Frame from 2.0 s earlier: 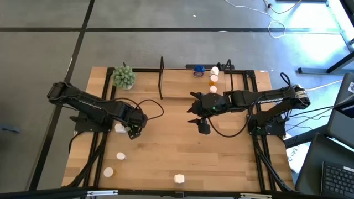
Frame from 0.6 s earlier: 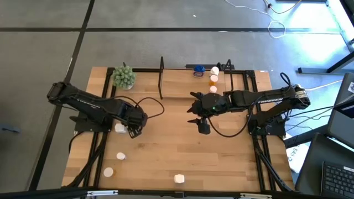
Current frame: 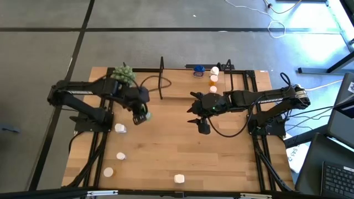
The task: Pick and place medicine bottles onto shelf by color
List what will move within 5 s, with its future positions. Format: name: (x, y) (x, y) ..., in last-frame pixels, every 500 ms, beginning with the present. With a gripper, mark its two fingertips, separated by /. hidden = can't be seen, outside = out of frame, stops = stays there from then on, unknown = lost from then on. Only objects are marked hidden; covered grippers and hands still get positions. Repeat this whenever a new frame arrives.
green-capped medicine bottle: (146, 113) (154, 99) (167, 82) (174, 73) (175, 77) (177, 83) (178, 87) (179, 90) stops
robot's left gripper: (143, 107)/(145, 113) (152, 91)/(154, 98) (166, 74)/(166, 82) (173, 68)/(174, 75) (174, 71)/(174, 77) (177, 77)/(177, 84) (178, 79)/(177, 86) (179, 84)/(178, 91) stops
robot's right gripper: (188, 121)/(187, 112) (188, 121)/(187, 112) (186, 116)/(186, 107) (189, 106)/(192, 97) (189, 102)/(192, 94) (189, 100)/(191, 92) (187, 100)/(190, 90) (184, 97)/(188, 87) (181, 98)/(183, 89) (178, 99)/(180, 89) (178, 97)/(179, 90)

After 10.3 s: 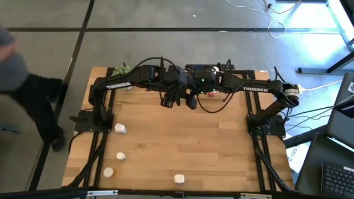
green-capped medicine bottle: (182, 94) (182, 94) (181, 92) (181, 85) (181, 77) (185, 76) (187, 80) (193, 83) (195, 86) (194, 88) (194, 89)
robot's left gripper: (181, 82)/(178, 94) (181, 82)/(178, 94) (187, 81)/(182, 92) (181, 76)/(180, 89) (170, 76)/(171, 89) (169, 77)/(170, 90) (168, 78)/(169, 90) (167, 78)/(168, 91) stops
robot's right gripper: (177, 96)/(179, 89) (177, 96)/(179, 89) (177, 95)/(179, 88) (178, 91)/(180, 85) (178, 79)/(182, 74) (181, 77)/(186, 72) (185, 82)/(191, 78) (190, 86)/(197, 83) (192, 88)/(199, 86) (192, 90)/(198, 88) (190, 92)/(197, 90)

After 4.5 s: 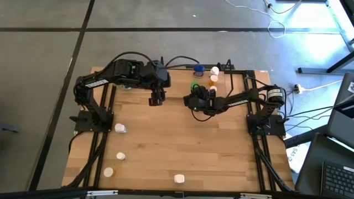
robot's left gripper: (165, 79)/(166, 91) (166, 79)/(166, 91) (166, 79)/(166, 91) (166, 79)/(166, 91) (166, 79)/(166, 91) (162, 80)/(162, 92) (159, 83)/(160, 96) (158, 85)/(158, 97) stops
robot's right gripper: (192, 90)/(198, 88) (190, 92)/(197, 90) (189, 93)/(197, 91) (191, 90)/(199, 87) (193, 85)/(202, 83) (186, 102)/(192, 94) (191, 104)/(195, 99) (193, 103)/(193, 103) (193, 99)/(193, 99) (195, 92)/(196, 92) (195, 93)/(195, 93)

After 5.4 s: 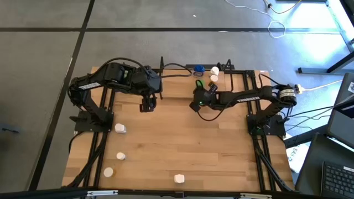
robot's left gripper: (156, 85)/(157, 98) (157, 85)/(157, 98) (155, 85)/(156, 98) (150, 85)/(152, 98) (133, 89)/(138, 101) (136, 97)/(141, 109) (136, 101)/(141, 112) stops
robot's right gripper: (197, 92)/(197, 92) (199, 86)/(199, 86) (196, 89)/(197, 89) (196, 89)/(196, 89) (202, 90)/(202, 90) (207, 96)/(207, 96) (202, 95)/(202, 95) (203, 87)/(203, 87) (204, 86)/(204, 86) stops

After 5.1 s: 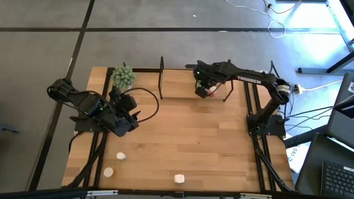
robot's left gripper: (136, 101)/(141, 112) (131, 101)/(137, 112) (131, 104)/(136, 115) (124, 104)/(127, 116) (116, 105)/(120, 116) (116, 100)/(119, 110) (115, 101)/(118, 112) (114, 104)/(116, 115) (115, 104)/(116, 115) (115, 104)/(116, 115) (114, 107)/(115, 118)
robot's right gripper: (204, 84)/(204, 83) (199, 89)/(200, 89) (201, 115)/(201, 114) (200, 130)/(200, 130) (197, 135)/(197, 134) (196, 133)/(196, 133) (194, 135)/(196, 132) (185, 154)/(185, 148) (182, 154)/(183, 148) stops

